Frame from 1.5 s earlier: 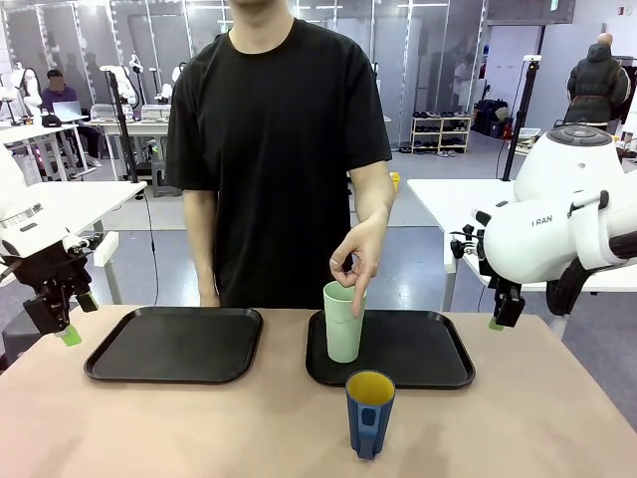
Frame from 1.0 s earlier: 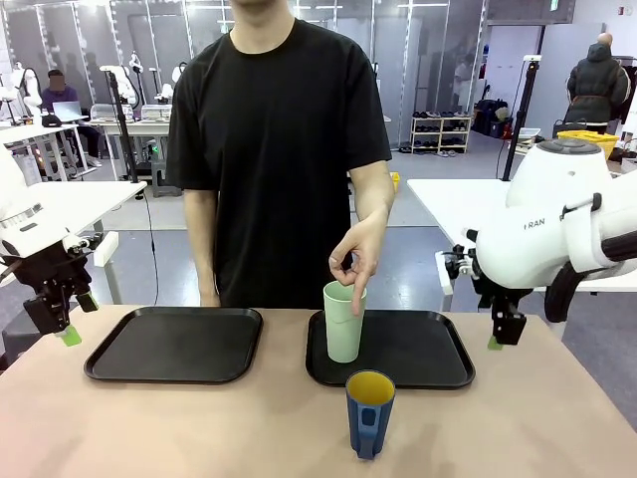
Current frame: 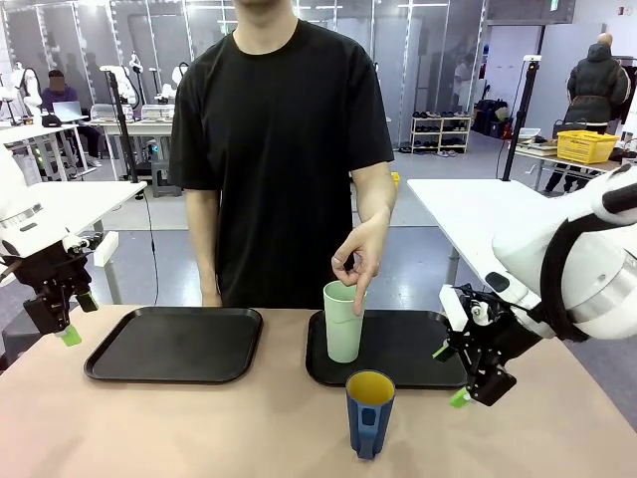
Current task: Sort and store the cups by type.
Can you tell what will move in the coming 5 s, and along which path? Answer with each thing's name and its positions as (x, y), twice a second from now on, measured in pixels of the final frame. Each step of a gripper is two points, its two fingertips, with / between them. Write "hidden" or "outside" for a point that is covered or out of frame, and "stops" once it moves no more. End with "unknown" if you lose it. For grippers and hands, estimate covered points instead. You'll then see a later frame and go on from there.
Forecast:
blue mug with yellow interior: (369, 413) (369, 413) (369, 413) (369, 413) (369, 413) (369, 413) (369, 413) (369, 413) (369, 413) (369, 411) (367, 399)
robot's right gripper: (441, 362)/(454, 403) (428, 369)/(441, 411) (429, 370)/(444, 410) (426, 367)/(440, 407) (411, 377)/(426, 418) (398, 388)/(412, 430) (386, 391)/(398, 432) (377, 393)/(388, 433) (365, 396)/(376, 436) (356, 401)/(366, 442) (346, 407)/(355, 439)

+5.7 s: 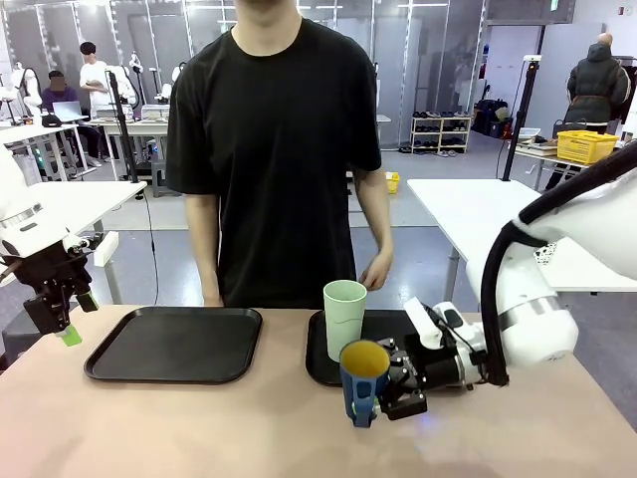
blue mug with yellow interior: (364, 381) (366, 369) (363, 367) (313, 372) (259, 366) (220, 354) (195, 346) (195, 346) (194, 341) (200, 333) (214, 324)
robot's right gripper: (343, 373)/(353, 407) (347, 354)/(356, 388) (347, 355)/(356, 388) (294, 366)/(304, 402) (234, 356)/(234, 387) (201, 344)/(188, 372) (192, 332)/(174, 357) (193, 335)/(173, 359) (202, 321)/(180, 340) (208, 322)/(184, 340) (222, 314)/(199, 330)

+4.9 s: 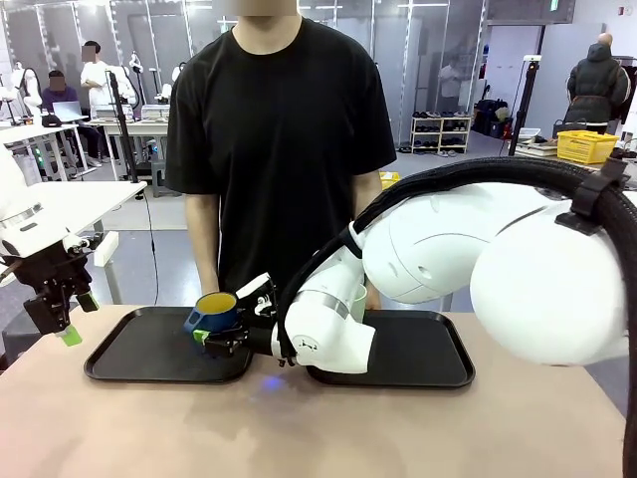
blue mug with yellow interior: (213, 325) (217, 323) (218, 326) (218, 332) (218, 337) stops
robot's right gripper: (221, 314)/(198, 330) (226, 314)/(203, 328) (226, 316)/(204, 330) (226, 323)/(203, 337) (227, 328)/(205, 342) (232, 327)/(204, 344) (233, 326)/(206, 343) (234, 326)/(207, 342) (234, 323)/(206, 339) (240, 323)/(212, 340) (253, 332)/(224, 350)

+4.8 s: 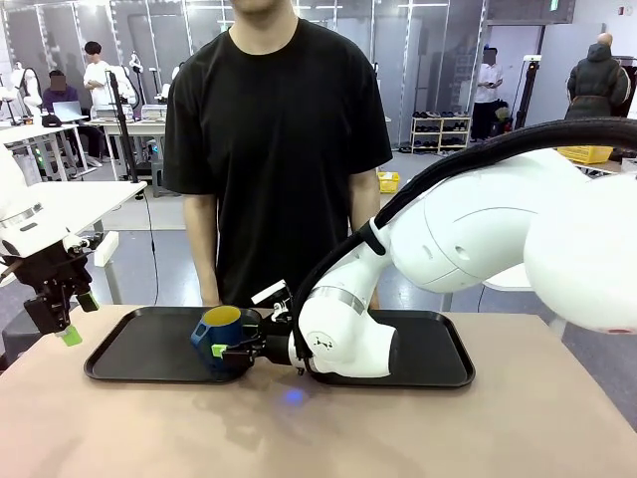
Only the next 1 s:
robot's right gripper: (246, 329)/(217, 346) (261, 342)/(230, 363) (272, 365)/(237, 390)

